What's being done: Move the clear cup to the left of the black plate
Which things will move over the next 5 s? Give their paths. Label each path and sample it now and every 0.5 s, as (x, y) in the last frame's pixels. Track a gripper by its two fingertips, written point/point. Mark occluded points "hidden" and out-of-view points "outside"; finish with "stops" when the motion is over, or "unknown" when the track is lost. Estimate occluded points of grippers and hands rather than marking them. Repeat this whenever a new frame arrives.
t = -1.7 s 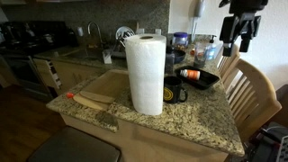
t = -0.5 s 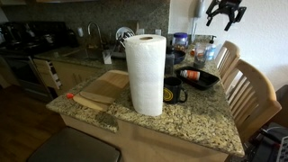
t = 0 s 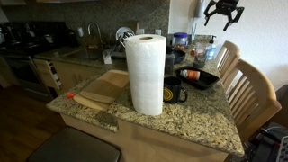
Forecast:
clear plastic cup: (201, 55) (201, 55) (201, 55) (201, 55) (201, 55) (201, 55) (200, 55) (199, 55) (202, 56) (206, 55) (207, 51)
gripper: (223, 30)/(206, 26) (213, 44)/(198, 40) (215, 38)/(201, 33) (215, 34)/(202, 29) (226, 39)/(210, 37) (225, 39)/(210, 37) (219, 51)/(204, 49) (217, 55)/(203, 54) (214, 56)/(208, 56) (219, 51)/(217, 51) (217, 39)/(216, 39)

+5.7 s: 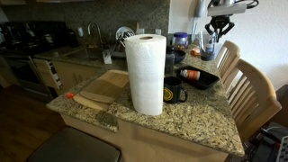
clear plastic cup: (207, 46) (209, 41) (210, 37) (215, 41) (224, 52) (233, 64) (234, 70) (236, 75) (234, 81) (212, 86) (208, 87)
gripper: (217, 42)/(215, 42) (225, 38)/(223, 39) (220, 32)/(218, 32) (229, 27)/(227, 27) (234, 41)/(233, 42) (238, 58)/(236, 59) (241, 65)/(239, 66) (241, 65)/(241, 66) (231, 73)/(231, 74) (206, 80)/(204, 81) (217, 80)/(215, 80)

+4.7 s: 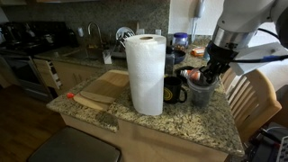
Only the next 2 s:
clear plastic cup: (202, 88) (211, 86) (213, 86) (213, 85) (211, 84)
gripper: (210, 81)/(208, 81) (220, 78)/(218, 78) (220, 78)/(218, 78) (221, 75)/(211, 77) (224, 65)/(204, 65)

